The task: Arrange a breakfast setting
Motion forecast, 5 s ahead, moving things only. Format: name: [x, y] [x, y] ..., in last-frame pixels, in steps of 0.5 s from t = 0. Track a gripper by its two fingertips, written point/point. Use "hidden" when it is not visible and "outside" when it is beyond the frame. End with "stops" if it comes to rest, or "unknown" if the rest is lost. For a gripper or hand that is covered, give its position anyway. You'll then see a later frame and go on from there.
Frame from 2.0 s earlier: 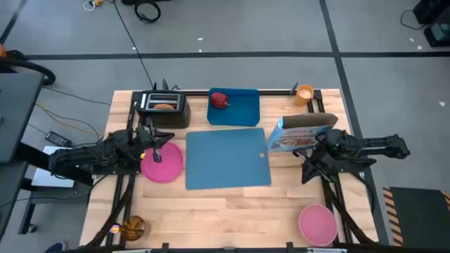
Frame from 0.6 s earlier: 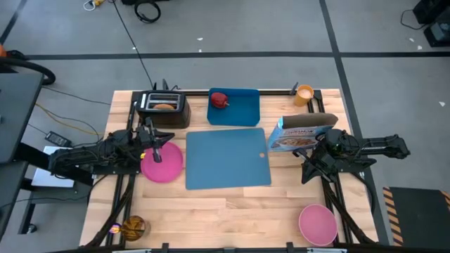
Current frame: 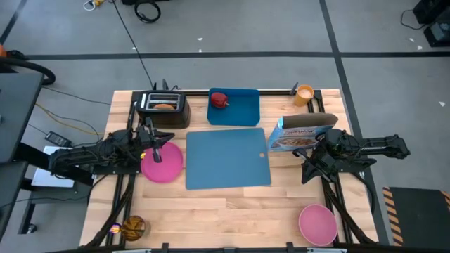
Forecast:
light pink bowl: [318, 225] [318, 225] [318, 225] [318, 225] [318, 225] [318, 225] [318, 225] [318, 225] [318, 225] [317, 227] [293, 216]
robot's right gripper: [303, 183]/[303, 183] [303, 183]/[303, 183] [301, 179]/[300, 178] [299, 175]/[299, 174] [302, 170]/[301, 169] [290, 190]/[290, 190] [288, 214]/[287, 214] [303, 208]/[303, 206] [310, 209]/[307, 203] [308, 212]/[307, 209] [290, 203]/[289, 202]

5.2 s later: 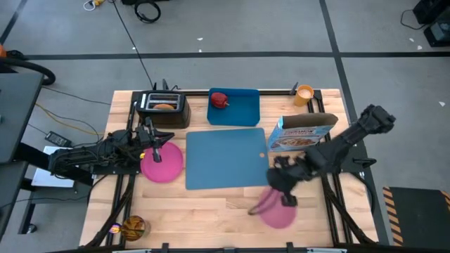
light pink bowl: [277, 208] [248, 179] [229, 161] [226, 159] [225, 156] stops
robot's left gripper: [175, 134]/[175, 135] [175, 134]/[175, 135] [175, 134]/[175, 135] [175, 134]/[175, 135] [175, 134]/[175, 135] [175, 134]/[175, 135] [175, 134]/[175, 135] [174, 134]/[175, 135] [168, 127]/[168, 128] [167, 135]/[167, 136] [183, 140]/[183, 141]
robot's right gripper: [272, 189]/[272, 188] [231, 155]/[231, 154] [229, 147]/[229, 147] [226, 146]/[226, 145] [227, 144]/[228, 141] [233, 133]/[234, 126] [258, 122]/[258, 113] [286, 125]/[284, 109] [302, 139]/[297, 125] [297, 139]/[296, 133] [296, 137]/[296, 137]

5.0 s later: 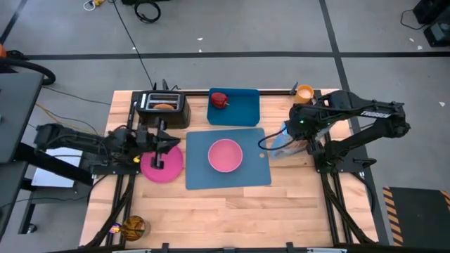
blue cereal box: [299, 135] [287, 150] [274, 155] [271, 155] [272, 154] [273, 153] [272, 151] [272, 144] [262, 129] [246, 112] [236, 111]
robot's left gripper: [183, 140]/[183, 141] [212, 136]/[212, 140] [224, 150]/[224, 160] [234, 145]/[237, 158] [242, 150]/[244, 164] [251, 150]/[254, 164] [258, 149]/[260, 157] [260, 146]/[260, 146] [249, 128]/[250, 128] [226, 115]/[226, 115] [219, 114]/[219, 114]
robot's right gripper: [296, 137]/[296, 137] [285, 153]/[285, 153] [266, 162]/[266, 161] [266, 162]/[263, 153] [282, 148]/[279, 135] [289, 156]/[284, 144] [299, 147]/[296, 135] [310, 140]/[307, 128] [322, 132]/[318, 119] [288, 140]/[287, 128] [276, 141]/[276, 125]

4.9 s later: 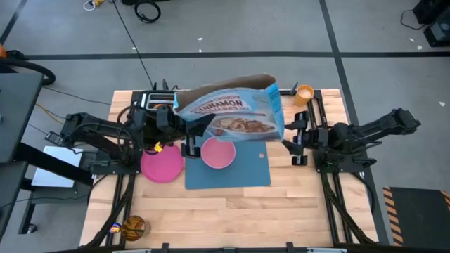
blue cereal box: [233, 110] [247, 112] [248, 111] [249, 110] [259, 120] [269, 129] [268, 139] [263, 143] [250, 145] [243, 144] [238, 142]
robot's left gripper: [215, 113]/[215, 114] [230, 112]/[230, 112] [234, 115]/[234, 116] [239, 116]/[240, 125] [234, 129]/[234, 143] [218, 133]/[222, 145] [193, 133]/[197, 143] [195, 136]/[199, 145] [194, 136]/[198, 146] [191, 136]/[195, 146] [183, 135]/[188, 145]
robot's right gripper: [280, 140]/[280, 126] [263, 142]/[263, 119] [265, 133]/[266, 114] [268, 130]/[269, 118] [283, 131]/[284, 121] [292, 140]/[291, 130] [284, 148]/[284, 140] [280, 149]/[280, 141] [271, 149]/[270, 141] [264, 147]/[263, 139] [263, 145]/[262, 136]

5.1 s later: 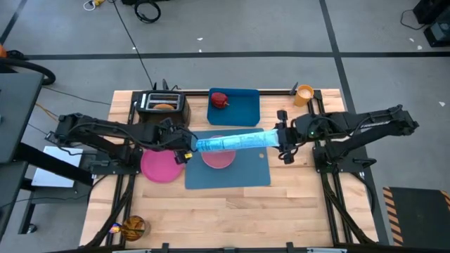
robot's left gripper: [182, 135]/[186, 144] [180, 134]/[184, 144] [181, 135]/[185, 145] [182, 138]/[187, 147] [196, 140]/[201, 148] [203, 134]/[207, 143] [195, 129]/[199, 139] stops

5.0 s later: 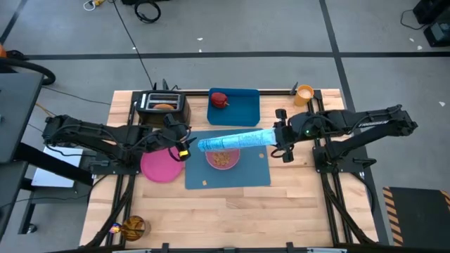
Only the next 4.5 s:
blue cereal box: [238, 141] [240, 143] [239, 144] [234, 147] [231, 147] stops
robot's right gripper: [263, 144]/[262, 136] [265, 145]/[264, 136] [266, 146]/[264, 137] [260, 146]/[258, 138] [256, 147]/[253, 139] [258, 147]/[255, 139] [259, 147]/[256, 139] [262, 146]/[259, 138] [260, 149]/[257, 141] [257, 150]/[255, 142]

